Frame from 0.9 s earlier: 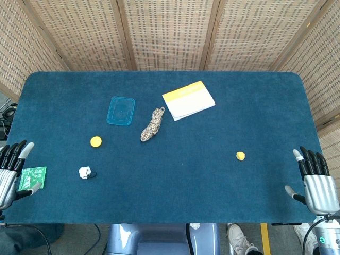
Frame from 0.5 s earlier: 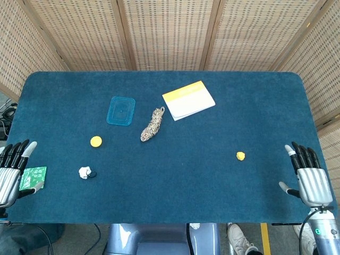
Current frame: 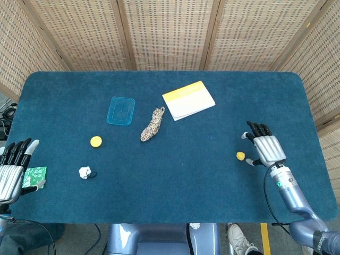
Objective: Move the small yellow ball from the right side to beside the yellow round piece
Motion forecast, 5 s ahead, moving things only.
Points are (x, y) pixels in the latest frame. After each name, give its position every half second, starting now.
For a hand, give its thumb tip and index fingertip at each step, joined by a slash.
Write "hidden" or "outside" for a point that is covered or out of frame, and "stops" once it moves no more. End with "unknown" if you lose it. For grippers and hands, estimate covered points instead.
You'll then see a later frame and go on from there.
small yellow ball: (241, 156) (241, 156) (241, 156) (238, 155) (228, 153) (191, 150) hidden hidden (162, 165) stops
left robot hand: (45, 181)/(38, 140) (48, 180)/(43, 139) (49, 179)/(44, 139) (49, 179)/(45, 139) (49, 179)/(45, 139) (51, 178)/(47, 138) (51, 177)/(48, 138) (52, 177)/(49, 138) (52, 177)/(49, 138) (51, 177)/(47, 137) (55, 174)/(53, 134)
right robot hand: (246, 160)/(242, 138) (241, 163)/(237, 146) (241, 162)/(239, 147) (238, 161)/(237, 149) (228, 159)/(226, 148) (194, 156)/(188, 146) (165, 159)/(157, 149) (159, 165)/(152, 154) (161, 168)/(154, 155) (173, 155)/(162, 141) (240, 150)/(237, 119)

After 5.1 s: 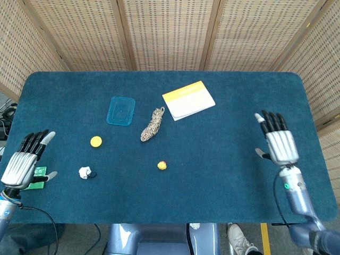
small yellow ball: (162, 165) (162, 165) (162, 165) (162, 165) (162, 165) (162, 166) (161, 165) (136, 141) (99, 137) (94, 139) (96, 141)
left robot hand: (56, 173)/(54, 133) (97, 167)/(110, 132) (139, 166)/(153, 149) (152, 168)/(164, 156) (157, 170)/(167, 160) (158, 170)/(165, 162) (158, 169)/(164, 161) (133, 146)/(138, 137) (97, 141)/(99, 132) (93, 143)/(95, 133) (93, 145)/(96, 132)
right robot hand: (256, 149)/(256, 114) (274, 177)/(278, 142) (276, 177)/(281, 142) (277, 178)/(282, 142) (278, 178)/(284, 142) (279, 177)/(285, 142) (279, 177)/(285, 142) (278, 178)/(282, 145) stops

